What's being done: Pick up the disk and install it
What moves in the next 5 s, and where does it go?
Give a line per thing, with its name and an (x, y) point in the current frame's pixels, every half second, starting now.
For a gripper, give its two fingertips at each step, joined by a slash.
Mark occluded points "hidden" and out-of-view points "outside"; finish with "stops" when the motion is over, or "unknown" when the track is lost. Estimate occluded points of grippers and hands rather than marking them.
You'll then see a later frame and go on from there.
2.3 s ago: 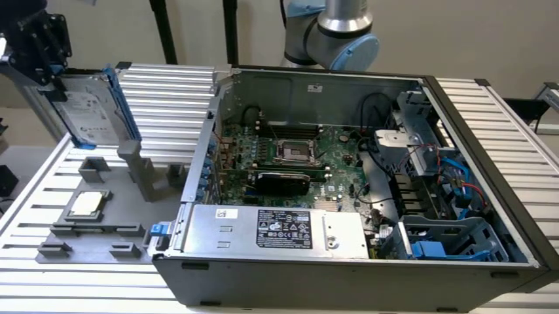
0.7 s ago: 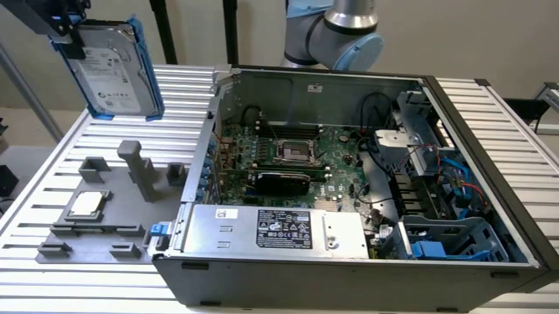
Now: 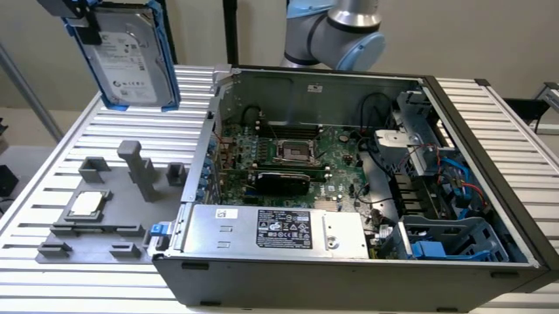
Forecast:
hard drive in blue caddy: (124, 58) (136, 53) (149, 50) (164, 51) (180, 54) (196, 60) (213, 64) (230, 68) (251, 71) (272, 74) (293, 76)
gripper: (103, 32)/(97, 41) (116, 25)/(110, 33) (131, 20)/(125, 28) (147, 19)/(142, 28) (162, 23)/(157, 32) (174, 28)/(170, 38) (186, 34)/(183, 45) (204, 39)/(201, 49) (224, 42)/(222, 53) (244, 46)/(243, 57) (265, 49)/(265, 60)

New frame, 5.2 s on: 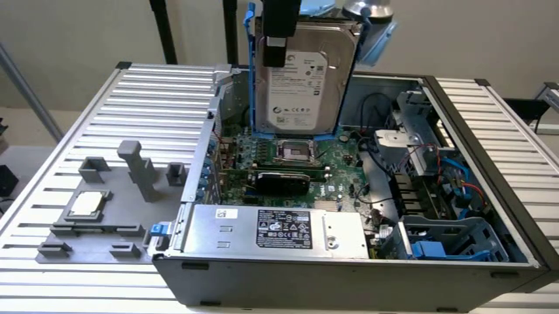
hard drive in blue caddy: (301, 78) (325, 82) (349, 86) (372, 91) (395, 97) (417, 103) (437, 110) (457, 118) (469, 128) (481, 139) (492, 149)
gripper: (273, 50)/(274, 62) (294, 54)/(295, 66) (315, 59)/(318, 71) (337, 64)/(341, 76) (360, 69)/(365, 82) (382, 76)/(389, 90) (400, 84)/(408, 99) (415, 94)/(424, 110) (432, 105)/(442, 122) (454, 115)/(466, 133) (473, 122)/(486, 141)

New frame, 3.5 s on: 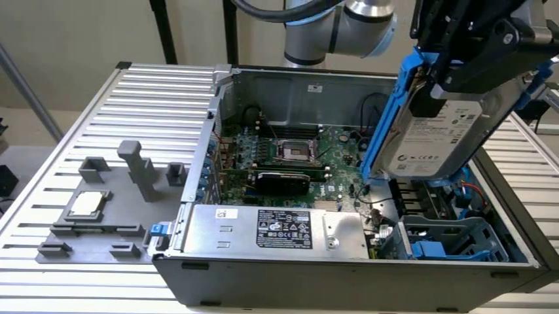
hard drive in blue caddy: (457, 118) (469, 128) (481, 139) (492, 149) (504, 159) (506, 162) (506, 163) (506, 163) (504, 166) (499, 171) (494, 178)
gripper: (415, 94)/(424, 110) (432, 105)/(442, 122) (454, 115)/(466, 133) (473, 122)/(486, 141) (490, 127)/(504, 146) (492, 131)/(505, 149) (491, 131)/(504, 150) (491, 131)/(504, 150) (491, 131)/(504, 150) (486, 138)/(499, 156) (482, 145)/(494, 164)

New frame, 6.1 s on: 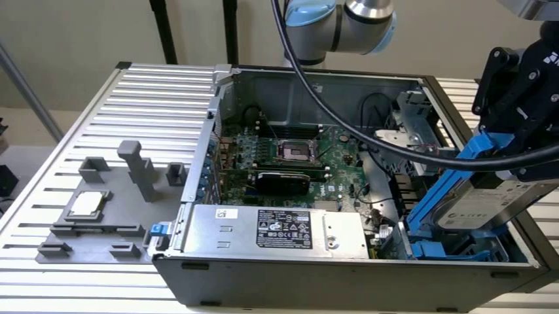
hard drive in blue caddy: (485, 191) (484, 193) (483, 195) (482, 197) (480, 200) (477, 202) (475, 204) (473, 204) (471, 205) (469, 206) (465, 209)
gripper: (473, 161)/(484, 180) (472, 163)/(483, 181) (473, 164)/(484, 183) (472, 166)/(483, 185) (469, 170)/(480, 189) (468, 172)/(479, 191) (466, 174)/(477, 193) (464, 175)/(474, 193) (462, 174)/(472, 192) (460, 175)/(469, 193) (458, 177)/(467, 195)

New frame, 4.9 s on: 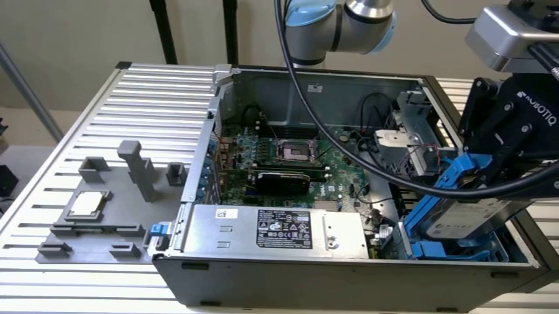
hard drive in blue caddy: (467, 207) (458, 218) (449, 229) (440, 240) (435, 247) stops
gripper: (458, 177)/(467, 195) (456, 179)/(465, 197) (454, 181)/(463, 199) (452, 181)/(463, 202) (451, 180)/(463, 204) (454, 180)/(466, 204) (454, 181)/(466, 204) (454, 181)/(467, 205) (462, 181)/(475, 205) (480, 182)/(494, 205) (490, 186)/(504, 210)

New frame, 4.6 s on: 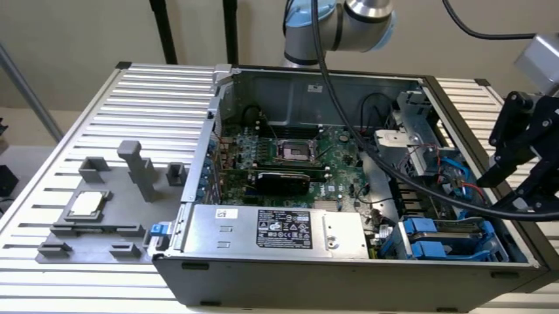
gripper: (483, 182)/(497, 206) (489, 187)/(503, 211) (483, 189)/(497, 212) (475, 187)/(487, 209) (470, 189)/(482, 210) (464, 189)/(476, 210) (457, 182)/(475, 213) (445, 174)/(470, 219) (444, 171)/(474, 226) (454, 173)/(486, 229) (461, 178)/(495, 236)

